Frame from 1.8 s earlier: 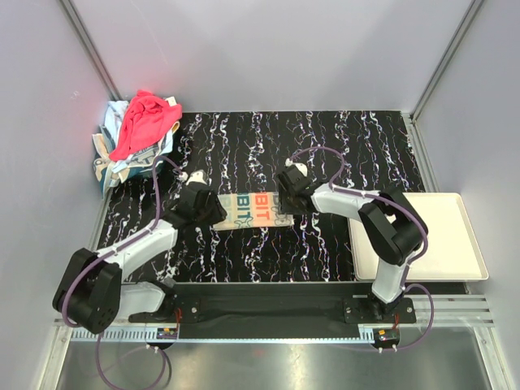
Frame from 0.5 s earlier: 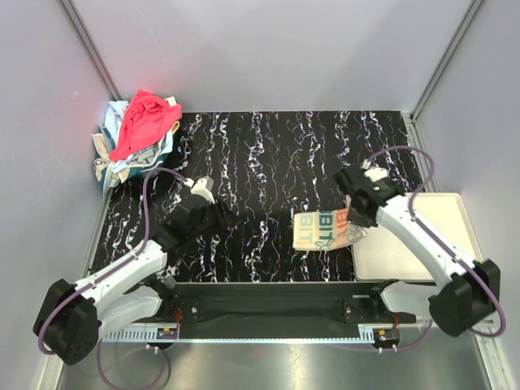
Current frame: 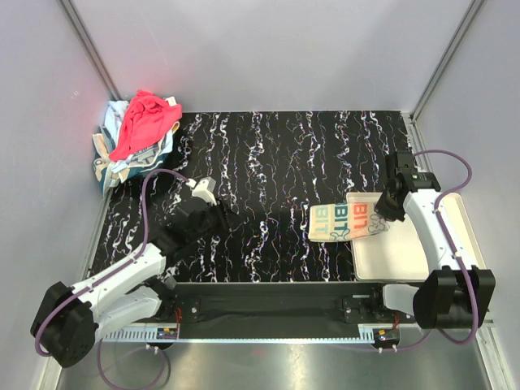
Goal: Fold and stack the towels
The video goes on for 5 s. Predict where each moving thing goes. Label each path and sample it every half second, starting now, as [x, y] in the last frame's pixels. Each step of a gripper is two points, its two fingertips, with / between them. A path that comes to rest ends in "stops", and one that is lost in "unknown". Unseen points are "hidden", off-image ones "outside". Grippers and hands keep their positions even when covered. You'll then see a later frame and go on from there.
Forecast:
cream towel with coloured letters: [349, 222] [361, 214] [372, 213] [388, 217] [395, 218] [400, 215] stops
robot's left gripper: [237, 220]/[243, 219] [238, 223]/[243, 222] [236, 224]/[242, 223] [235, 223]/[241, 223] [235, 224]/[240, 224] [235, 224]/[240, 224] [234, 224]/[240, 224] [230, 221]/[237, 220] [215, 177]/[225, 173] [156, 141]/[165, 131] [156, 134]/[165, 126]
robot's right gripper: [384, 218]/[384, 218] [397, 209]/[397, 209] [408, 215]/[408, 215] [421, 217]/[421, 217] [429, 222]/[429, 222] [436, 212]/[436, 212] [429, 207]/[457, 211] [436, 149]/[461, 169] [322, 160]/[349, 167] [293, 159]/[315, 167] [288, 162]/[309, 170]

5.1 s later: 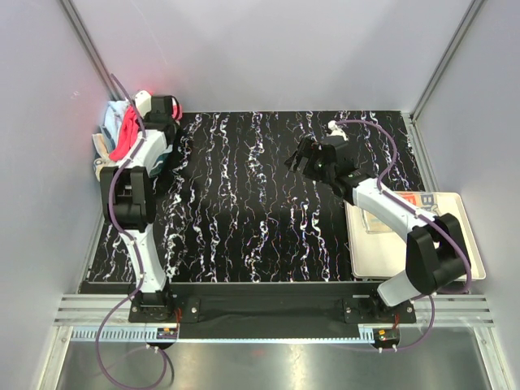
red towel: [145, 124] [145, 124] [145, 124] [143, 121] [149, 123] [150, 124] [149, 123] [149, 123] [152, 122] [159, 119] [166, 117]
robot's left gripper: [156, 136]/[165, 128] [151, 138]/[156, 135] [156, 134]/[156, 134] [156, 118]/[156, 118] [221, 119]/[221, 119] [190, 131]/[204, 122] [176, 141]/[191, 134] [175, 141]/[188, 135] [178, 143]/[186, 139] [183, 139]/[183, 139] [199, 89]/[199, 89]
robot's right gripper: [287, 163]/[308, 171] [285, 166]/[306, 173] [285, 167]/[306, 173] [283, 168]/[304, 174] [290, 166]/[314, 172] [288, 168]/[312, 174] [285, 169]/[308, 175] [283, 173]/[306, 178] [283, 173]/[305, 178] [283, 174]/[305, 179] [282, 166]/[304, 171]

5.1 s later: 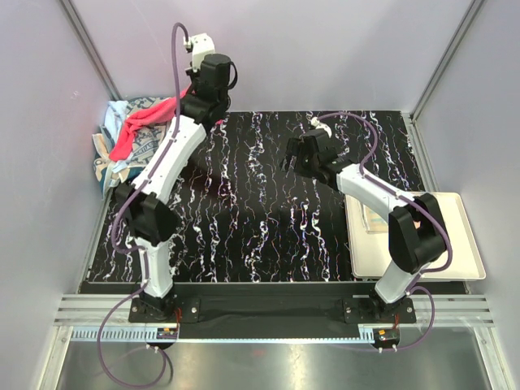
red towel: [167, 116] [200, 107] [264, 137] [267, 173] [254, 189] [253, 187] [253, 187] [253, 187] [253, 187] [251, 192] [250, 193]
robot's left gripper: [202, 82]/[202, 82] [236, 55]/[236, 55] [259, 59]/[259, 59] [213, 88]/[225, 83] [216, 155]/[236, 145] [230, 228]/[246, 220] [241, 243]/[255, 236] [251, 240]/[257, 237] [256, 239]/[256, 239] [236, 246]/[236, 246] [231, 252]/[239, 248]
robot's right gripper: [282, 166]/[305, 171] [287, 152]/[311, 157] [293, 145]/[318, 150] [288, 148]/[312, 151] [298, 191]/[316, 193] [312, 221]/[325, 223] [309, 222]/[320, 225] [309, 224]/[317, 226] [311, 224]/[314, 225] stops

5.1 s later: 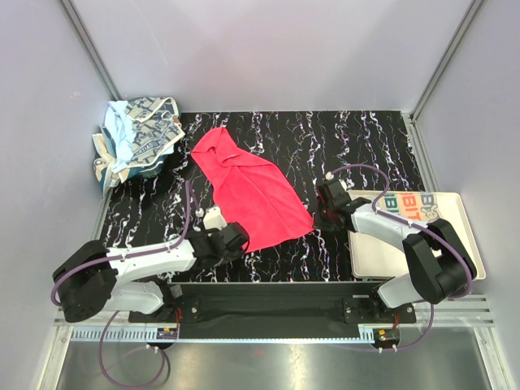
red towel: [250, 193] [250, 193] [251, 185] [259, 169] [252, 166] [243, 166] [249, 152] [252, 132] [261, 170] [251, 174] [252, 177]
robot's left gripper: [230, 252]/[240, 248] [241, 247]/[244, 246] [237, 239]/[237, 239] [217, 146]/[217, 146] [183, 108]/[183, 108] [185, 75]/[185, 75] [210, 94]/[210, 94] [194, 106]/[194, 106] [185, 98]/[185, 98] [212, 95]/[212, 95] [221, 104]/[221, 104]
robot's right gripper: [315, 226]/[315, 226] [315, 226]/[315, 226] [316, 217]/[316, 217] [320, 122]/[320, 122] [337, 70]/[337, 70] [300, 71]/[300, 71] [300, 82]/[300, 82] [330, 83]/[330, 83] [335, 71]/[335, 71] [310, 88]/[310, 88] [302, 105]/[302, 105]

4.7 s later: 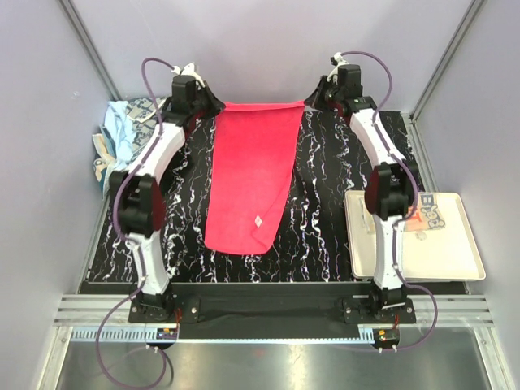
red towel: [253, 175] [251, 178] [252, 175] [260, 180] [254, 177] [261, 176] [258, 187] [253, 181] [251, 175] [251, 179] [251, 188]
robot's left gripper: [222, 104]/[222, 104] [223, 109]/[223, 109] [216, 117]/[216, 117] [195, 135]/[195, 135] [179, 131]/[179, 131] [168, 129]/[168, 129] [172, 122]/[172, 122] [205, 96]/[205, 96] [215, 102]/[215, 102] [217, 122]/[217, 122] [213, 146]/[213, 146]
robot's right gripper: [306, 102]/[306, 102] [302, 113]/[302, 113] [311, 105]/[311, 105] [337, 114]/[337, 114] [342, 110]/[342, 110] [361, 104]/[361, 104] [352, 104]/[352, 104] [301, 97]/[301, 97] [300, 97]/[300, 97] [298, 125]/[298, 125] [296, 148]/[296, 148]

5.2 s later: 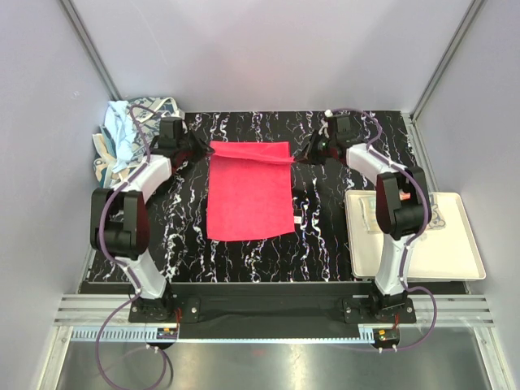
red towel: [250, 191] [250, 193] [250, 196] [250, 198] [249, 200] [249, 201] [249, 195] [249, 169] [249, 168] [250, 176] [249, 181]
robot's left gripper: [212, 151]/[212, 151] [212, 181]/[212, 181] [212, 192]/[212, 192] [208, 202]/[208, 202] [206, 208]/[206, 208] [206, 200]/[206, 200] [202, 170]/[202, 170] [204, 101]/[204, 101] [203, 109]/[203, 109] [202, 118]/[202, 118] [201, 136]/[201, 136]
robot's right gripper: [295, 160]/[295, 160] [294, 174]/[294, 174] [296, 184]/[296, 184] [294, 195]/[294, 195] [295, 197]/[295, 197] [293, 178]/[293, 178] [288, 145]/[288, 145] [295, 90]/[295, 90] [293, 106]/[293, 106] [297, 107]/[297, 107] [296, 128]/[296, 128]

